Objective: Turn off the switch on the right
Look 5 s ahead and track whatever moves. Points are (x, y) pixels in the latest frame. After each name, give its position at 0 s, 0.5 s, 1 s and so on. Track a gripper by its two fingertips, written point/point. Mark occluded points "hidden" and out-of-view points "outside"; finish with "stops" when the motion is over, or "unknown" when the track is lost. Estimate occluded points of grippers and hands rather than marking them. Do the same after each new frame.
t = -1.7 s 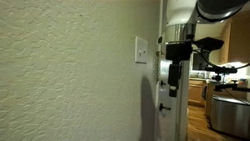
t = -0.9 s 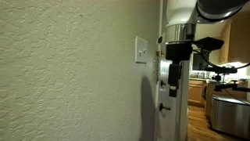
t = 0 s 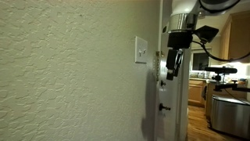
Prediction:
gripper: (174, 76)/(169, 80) (173, 66)/(167, 67) (164, 59)/(157, 58) (156, 59)/(150, 58) (152, 54)/(150, 53) (151, 51)/(150, 51) (149, 51)/(145, 50) (145, 58)/(140, 57) (142, 54)/(141, 54) (143, 57)/(139, 57) (147, 57)/(139, 57)

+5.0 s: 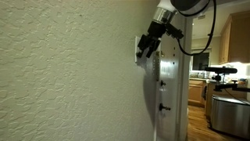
gripper: (147, 57)/(139, 57) (147, 57)/(139, 57) (145, 58)/(139, 58) (145, 57)/(138, 57) (152, 56)/(143, 55) (157, 51)/(148, 49) (155, 47)/(149, 45) (148, 48)/(146, 48) (145, 50)/(144, 50) (145, 49)/(145, 49) (147, 50)/(147, 50)

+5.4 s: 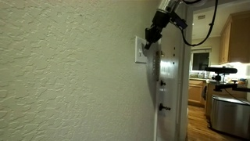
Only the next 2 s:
gripper: (147, 49)/(146, 49) (146, 50)/(146, 50) (147, 54)/(147, 54) (149, 56)/(148, 56) (163, 56)/(158, 55)

